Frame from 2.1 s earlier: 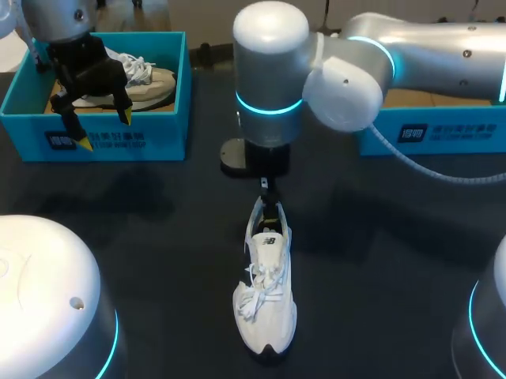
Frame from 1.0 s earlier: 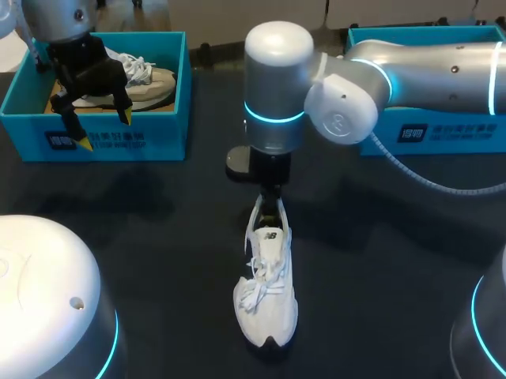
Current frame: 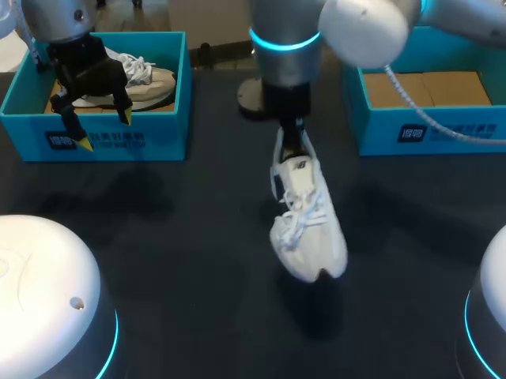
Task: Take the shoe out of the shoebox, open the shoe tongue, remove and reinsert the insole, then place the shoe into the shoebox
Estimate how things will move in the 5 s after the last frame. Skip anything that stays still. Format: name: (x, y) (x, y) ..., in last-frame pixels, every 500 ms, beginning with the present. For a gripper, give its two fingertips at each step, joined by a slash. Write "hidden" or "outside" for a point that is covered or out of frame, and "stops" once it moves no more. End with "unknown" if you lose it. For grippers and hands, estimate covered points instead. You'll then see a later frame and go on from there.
white sneaker: (306, 213) (308, 205) (369, 146) (431, 87) (439, 79) (485, 49) (484, 49) (465, 47) (449, 35) (439, 27) (438, 31)
robot's right gripper: (293, 147)/(293, 141) (305, 138)/(305, 132) (369, 73)/(368, 68) (405, 34)/(403, 29) (413, 23)/(412, 18) outside (473, 5)/(473, 1) (492, 10)/(495, 6) (493, 11)/(498, 8) (499, 16)/(504, 14) (500, 19)/outside

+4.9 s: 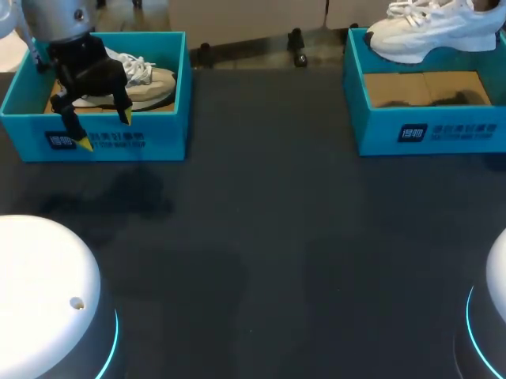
white sneaker: (438, 28) (440, 40) (437, 51) (434, 58) (438, 60) (441, 69) (441, 78) (439, 85) (440, 92) (440, 98) (439, 100)
robot's right gripper: (500, 19)/outside (503, 33)/outside (498, 45)/(504, 44) (497, 54)/(503, 53) (503, 59)/outside (504, 71)/outside outside (501, 88)/outside (502, 96)/outside (498, 105)/(504, 105) (492, 113)/(498, 113)

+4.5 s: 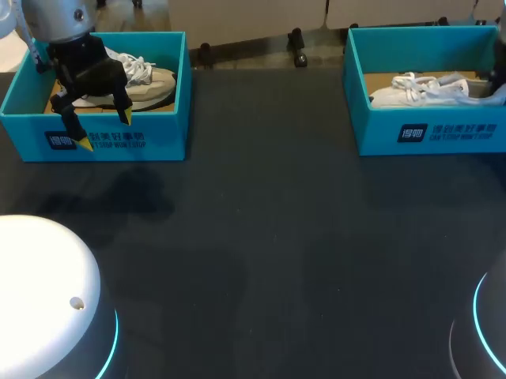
robot's left gripper: (124, 125)/(91, 148) (124, 125)/(91, 148) (124, 125)/(91, 148) (124, 125)/(91, 148) (124, 125)/(91, 148) (124, 125)/(91, 148) (124, 125)/(91, 148) (124, 125)/(91, 148) (124, 125)/(91, 148) (116, 109)/(78, 130) (97, 77)/(55, 86)
robot's right gripper: (498, 105)/(504, 105) (492, 113)/(498, 113) (490, 116)/(496, 116) (488, 117)/(500, 116) (486, 109)/outside (481, 93)/outside (480, 71)/outside (473, 74)/outside (471, 83)/outside stops

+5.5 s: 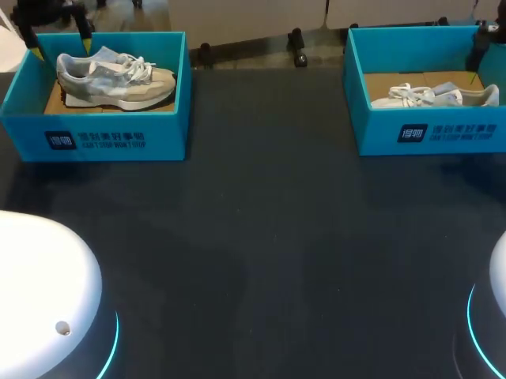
robot's left gripper: (85, 50)/(45, 57) (80, 46)/(41, 48) (72, 54)/(35, 50) (75, 51)/(38, 47) (75, 62)/(39, 60) (77, 70)/(42, 68) (82, 79)/(49, 78) (84, 86)/(53, 86) (80, 85)/(53, 86) (77, 83)/(53, 84) (68, 85)/(62, 85)

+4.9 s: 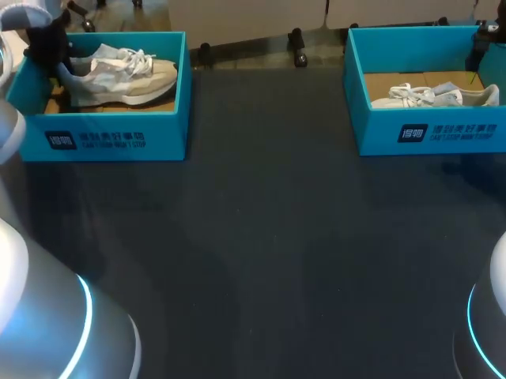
beige and white sneaker: (117, 77) (111, 69) (105, 49) (96, 27) (86, 20) (83, 40) (83, 64) (92, 112) (121, 162) (169, 205) (176, 218)
robot's left gripper: (68, 85)/(62, 85) (62, 78)/(55, 78) (56, 59)/(49, 60) (44, 34)/(36, 34) (26, 26)/(18, 26) (16, 51)/(7, 51) (10, 68)/(1, 68) (13, 119)/(3, 119) (41, 164)/(30, 164) (86, 196)/(75, 194) (90, 204)/(80, 203)

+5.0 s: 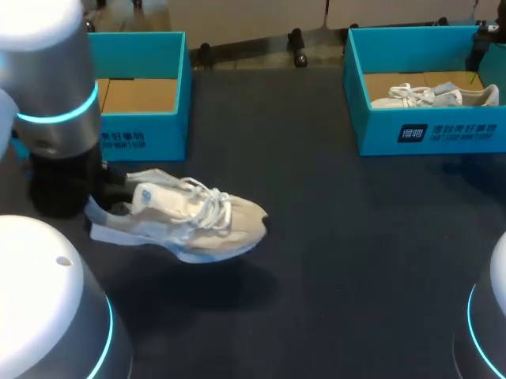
beige and white sneaker: (176, 218) (220, 246) (244, 251) (268, 257) (287, 263) (290, 267) (294, 263) stops
robot's left gripper: (90, 204)/(80, 203) (135, 234)/(125, 232) (174, 237)/(165, 236) (203, 247)/(194, 245) (212, 250)/(204, 249) (215, 254)/(207, 253) (220, 251)/(212, 250) (233, 252)/(209, 247) (245, 245)/(200, 239) (226, 223)/(177, 233) (206, 212)/(157, 231)

